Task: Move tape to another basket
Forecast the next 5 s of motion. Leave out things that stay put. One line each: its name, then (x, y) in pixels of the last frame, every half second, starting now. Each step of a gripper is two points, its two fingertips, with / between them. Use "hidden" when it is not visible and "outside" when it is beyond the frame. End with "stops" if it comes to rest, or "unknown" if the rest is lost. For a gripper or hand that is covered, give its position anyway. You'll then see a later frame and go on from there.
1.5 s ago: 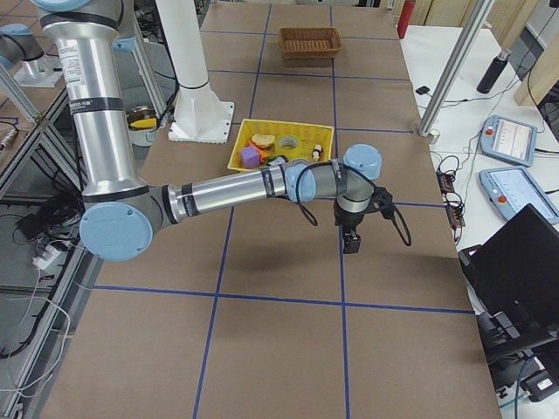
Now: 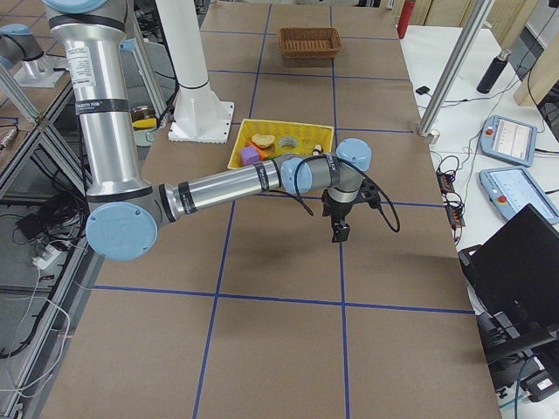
yellow tape roll: (288, 143) hidden hidden hidden hidden hidden hidden hidden hidden hidden (292, 91)
robot's left gripper: outside/(318, 5) outside/(317, 5) outside/(317, 5) outside/(317, 5) outside/(319, 5) outside/(319, 5) outside/(320, 5) outside/(319, 4) outside/(320, 4) (326, 3)/(325, 5) (330, 16)/(331, 15)
robot's right gripper: (325, 216)/(334, 240) (321, 202)/(332, 225) (316, 163)/(325, 185) (301, 128)/(309, 147) (292, 135)/(300, 152) (290, 144)/(297, 159) (291, 149)/(297, 162) (290, 150)/(294, 159) (294, 143)/(295, 148) (301, 120)/(301, 125) (295, 103)/(296, 108)

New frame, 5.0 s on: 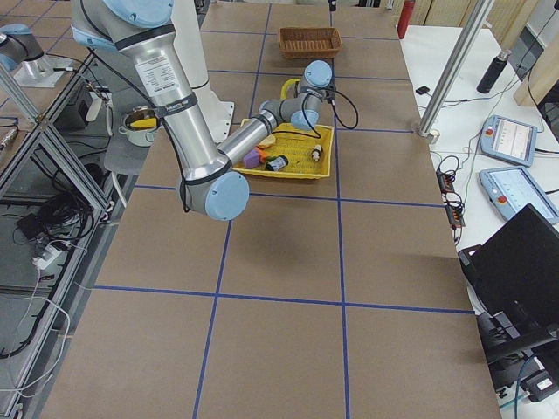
yellow tape roll: (293, 92) (289, 78) (286, 65) (285, 57) (288, 55) (286, 52) (284, 50) stops
robot's left gripper: (330, 16)/(331, 15) (332, 22)/(333, 21) (326, 28)/(328, 22) (312, 38)/(315, 25) (300, 39)/(305, 21) (292, 43)/(297, 23) (287, 46)/(291, 27) (281, 49)/(285, 30) (279, 48)/(283, 33) (280, 45)/(281, 39) (279, 42)/(281, 38)
robot's right gripper: (296, 104)/(296, 109) (288, 84)/(289, 89) (286, 72)/(286, 78) (285, 66)/(285, 71) (287, 64)/(287, 69) (285, 61)/(285, 66) (284, 59)/(283, 64) (279, 60)/(279, 64) (278, 59)/(278, 64) (279, 57)/(277, 66) (280, 57)/(276, 73)

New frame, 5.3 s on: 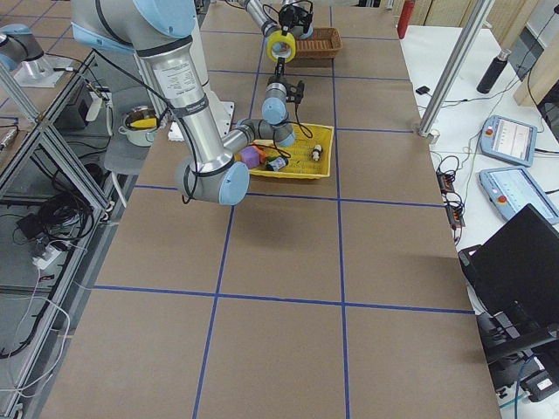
yellow tape roll: (281, 46) (302, 30) (314, 22) (319, 17) (323, 14) (317, 21) (311, 27) (308, 33) (307, 37) stops
robot's left gripper: (282, 41)/(283, 36) (304, 28)/(305, 23) (318, 16)/(319, 13) (322, 19)/(322, 17) (323, 20)/(323, 20) (319, 23)/(319, 24) (310, 33)/(311, 34) (304, 43)/(305, 45) (304, 49)/(304, 51) (304, 50)/(304, 52) (304, 44)/(306, 51)
robot's right gripper: (281, 59)/(278, 76) (287, 76)/(287, 96) (303, 93)/(305, 116) (314, 135)/(318, 158) (322, 169)/(327, 192) (332, 188)/(339, 211) (330, 199)/(338, 222) (326, 205)/(333, 228) (326, 205)/(332, 228) (326, 203)/(333, 226) (331, 197)/(336, 220)

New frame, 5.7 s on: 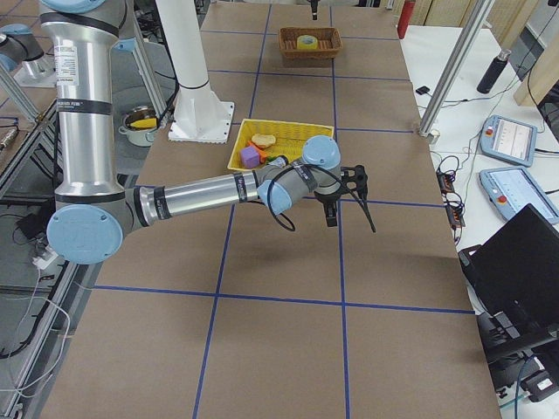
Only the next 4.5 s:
robot's left gripper: (312, 18)/(312, 23) (315, 1)/(312, 8) stops
robot's right gripper: (330, 195)/(333, 222) (325, 221)/(330, 250) (328, 231)/(334, 260) (326, 235)/(332, 264) (328, 234)/(333, 263) (327, 229)/(333, 258) (326, 227)/(332, 255) (325, 221)/(332, 249) stops

